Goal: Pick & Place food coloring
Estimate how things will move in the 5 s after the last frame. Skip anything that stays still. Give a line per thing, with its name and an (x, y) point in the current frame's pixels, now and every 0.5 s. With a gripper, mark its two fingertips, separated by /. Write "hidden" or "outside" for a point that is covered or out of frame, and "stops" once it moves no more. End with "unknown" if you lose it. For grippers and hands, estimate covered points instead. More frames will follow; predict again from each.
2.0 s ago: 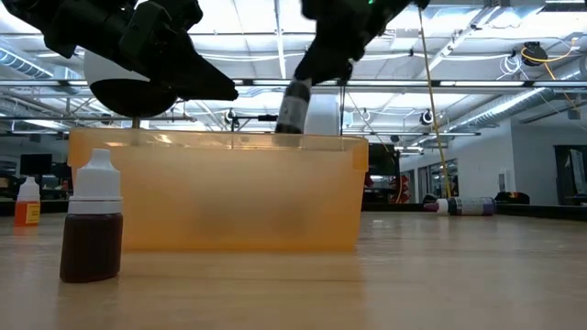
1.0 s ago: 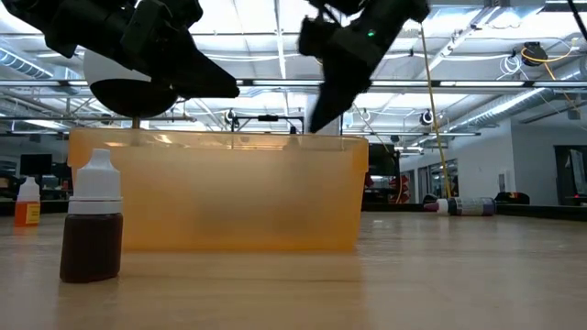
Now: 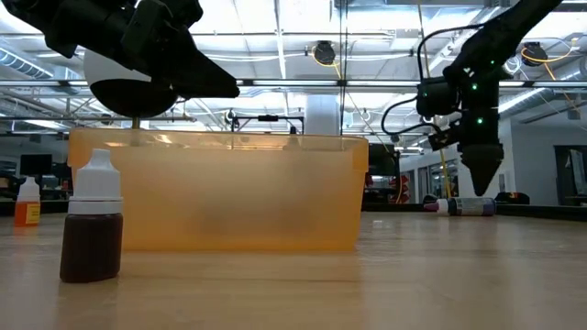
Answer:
purple food coloring bottle: (463, 206) (462, 207) (436, 186) (412, 141) (400, 89) (398, 90) (398, 90) (398, 92) (398, 92) (322, 119) (246, 147)
robot's left gripper: (241, 91)/(238, 82) (241, 91)/(238, 82) (243, 86)/(242, 74) (252, 59)/(254, 39) (304, 59)/(308, 37) (359, 61)/(375, 36) (381, 69)/(398, 41) (381, 65)/(397, 42) (383, 66)/(389, 56) (346, 59)/(350, 51) (224, 94)/(226, 94)
robot's right gripper: (479, 192)/(478, 187) (477, 205)/(478, 201) (469, 212)/(470, 211) (402, 131)/(399, 134) (398, 98)/(390, 101) (397, 123)/(390, 124) (396, 122)/(389, 124) (397, 123)/(390, 125) (396, 122)/(390, 125) (398, 114)/(385, 121) (397, 109)/(385, 120)

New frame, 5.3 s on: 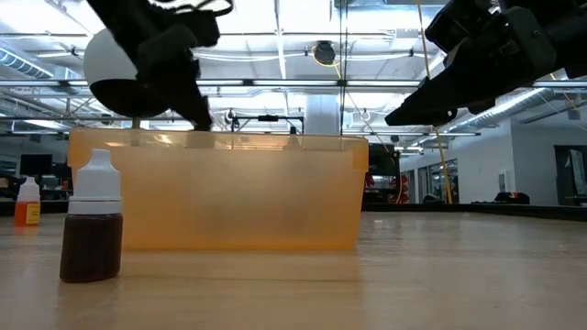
purple food coloring bottle: (201, 163) (195, 181) stops
robot's left gripper: (211, 126)/(213, 125) (203, 154)/(206, 151) (217, 133)/(223, 123) (229, 136)/(244, 131) (230, 174)/(243, 173) (232, 165)/(245, 163) (225, 167)/(238, 167) (227, 168)/(240, 167) (229, 175)/(242, 175) stops

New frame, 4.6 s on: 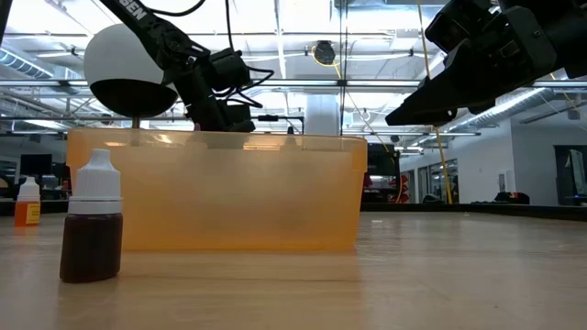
blue food coloring bottle: hidden hidden (235, 154) (243, 108) (238, 140) (233, 179) stops
robot's left gripper: (231, 173)/(243, 173) (231, 173)/(241, 173) (236, 167)/(241, 167) (249, 94)/(252, 89) (246, 120)/(248, 115) (235, 151)/(238, 147) (234, 157)/(240, 150) (224, 124)/(230, 105) (1, 55)/outside outside outside
robot's right gripper: (396, 110)/(386, 120) (397, 110)/(386, 120) (397, 110)/(386, 121) (397, 112)/(386, 122) (397, 112)/(386, 122) (397, 111)/(386, 122) (397, 112)/(386, 122) (397, 112)/(386, 122) (402, 123)/(391, 132) (400, 118)/(386, 123) (391, 117)/(379, 119)

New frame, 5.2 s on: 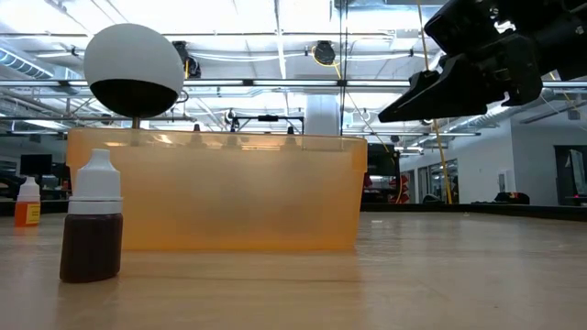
green food coloring bottle: hidden hidden hidden hidden hidden hidden hidden hidden (187, 147) (189, 154) (191, 165)
robot's left gripper: outside outside outside outside outside outside outside (142, 36)/(139, 25) (182, 97)/(180, 92) (179, 148)/(175, 147) (185, 150)/(179, 149)

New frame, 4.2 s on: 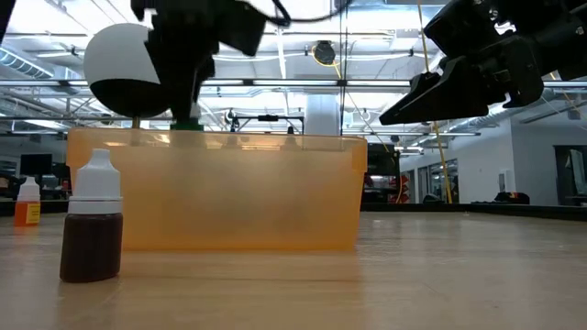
green food coloring bottle: (187, 147) (190, 158) (192, 170) (194, 177) stops
robot's left gripper: (181, 125)/(178, 122) (184, 150)/(180, 149) (182, 149)/(175, 149) (118, 80)/(116, 76) (51, 153)/(49, 156) (29, 187)/(32, 189) (19, 195)/(22, 199) (23, 195)/(26, 199) (24, 196)/(25, 197) (85, 147)/(87, 145) (159, 91)/(160, 87)

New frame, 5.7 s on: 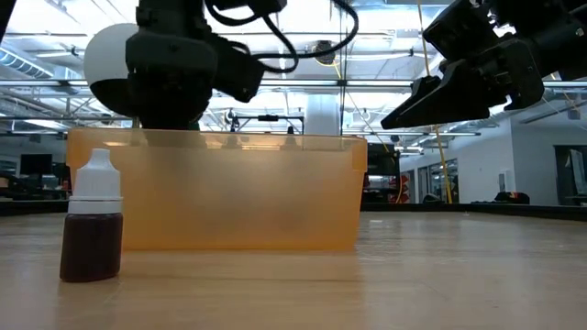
robot's left gripper: (168, 181)/(168, 181) (165, 199)/(165, 200) (168, 155)/(170, 148) (37, 96)/(36, 87) outside outside outside outside (138, 74)/(138, 67) (223, 143)/(224, 141) (238, 203)/(240, 203)

